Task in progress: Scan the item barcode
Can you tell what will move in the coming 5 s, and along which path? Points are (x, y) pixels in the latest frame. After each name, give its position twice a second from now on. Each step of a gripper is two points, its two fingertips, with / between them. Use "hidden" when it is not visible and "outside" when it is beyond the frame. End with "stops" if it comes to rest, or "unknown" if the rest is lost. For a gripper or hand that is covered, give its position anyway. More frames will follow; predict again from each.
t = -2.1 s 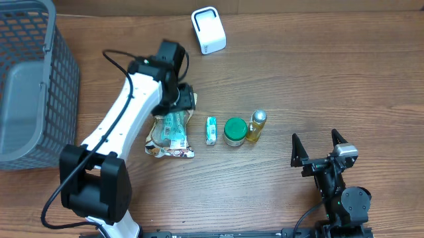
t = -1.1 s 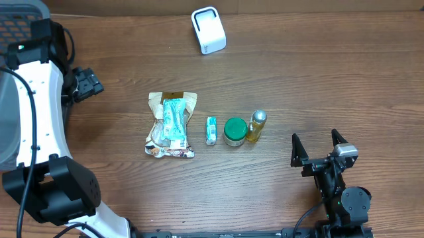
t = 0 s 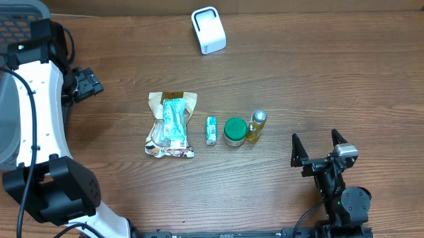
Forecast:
robot's right gripper: (296, 135)/(331, 130) (296, 135)/(331, 130) (296, 135)/(331, 130) (297, 135)/(332, 130) (292, 137)/(326, 129) (293, 139)/(329, 129) (308, 118)/(349, 109) (291, 96)/(327, 92) (268, 98)/(296, 102) (247, 107)/(280, 109) (249, 108)/(279, 110)

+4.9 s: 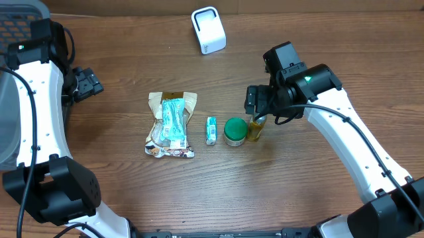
robot's right gripper: (249, 107)/(279, 109) (249, 117)/(277, 119) (249, 120)/(274, 122) (257, 120)/(274, 120) (256, 117)/(275, 117) (252, 118)/(275, 118) (256, 117)/(287, 119) (259, 115)/(282, 116) (259, 116)/(281, 118) (258, 120)/(279, 122) (258, 122)/(277, 124)

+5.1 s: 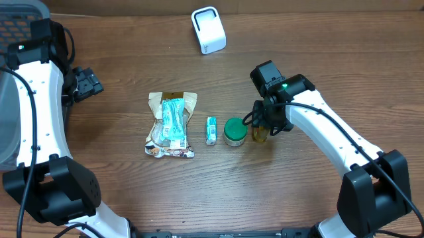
yellow oil bottle with silver cap: (262, 126) (262, 122) (263, 106) (237, 120) (229, 125) (229, 125) (229, 125) (228, 123) (231, 111) hidden hidden
robot's right gripper: (259, 123)/(277, 124) (262, 119)/(272, 120) (266, 99)/(275, 100) (239, 115)/(246, 114) (236, 118)/(242, 117) (236, 118)/(241, 117) (235, 118)/(241, 117) (235, 118)/(241, 116) (235, 107)/(241, 105) (247, 49)/(256, 46) (237, 15)/(247, 10)

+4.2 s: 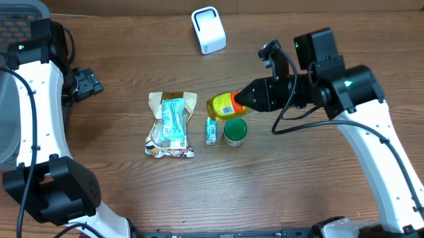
yellow oil bottle with silver cap: (234, 104) hidden hidden hidden hidden hidden hidden (209, 7) (211, 8) hidden hidden
robot's right gripper: (239, 98)/(246, 96) (252, 30)/(263, 26) (224, 22)/(233, 16) (220, 22)/(228, 15) (213, 8)/(220, 1) (207, 11)/(213, 3) (209, 14)/(215, 6) (209, 22)/(214, 14) (210, 23)/(215, 15) (211, 21)/(216, 14) (249, 14)/(258, 8)

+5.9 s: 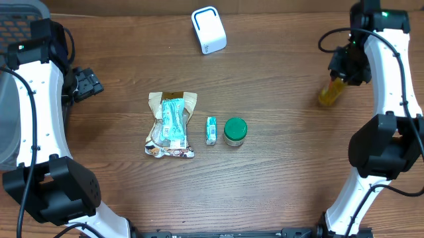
yellow oil bottle with silver cap: (334, 89) (331, 94) (327, 100) stops
robot's right gripper: (335, 82)/(344, 85) (323, 87)/(345, 94) (319, 82)/(350, 93) (306, 57)/(339, 67) (229, 84)/(262, 81) (212, 115)/(243, 108) (221, 126)/(251, 118) (222, 133)/(252, 125) (225, 134)/(252, 127) stops

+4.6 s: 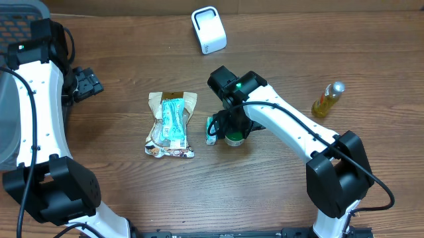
small jar with green lid: (235, 132) (235, 132) (235, 132) (235, 132) (237, 134) (236, 133) (235, 129) (240, 123) (252, 116) stops
robot's right gripper: (225, 134)/(252, 127) (225, 135)/(250, 128) (227, 132)/(247, 126) (228, 131)/(247, 126) (227, 134)/(249, 129) (229, 135)/(249, 130) (229, 133)/(248, 129) (233, 124)/(252, 120) (246, 116)/(265, 115) (238, 113)/(268, 112) (239, 113)/(268, 112)

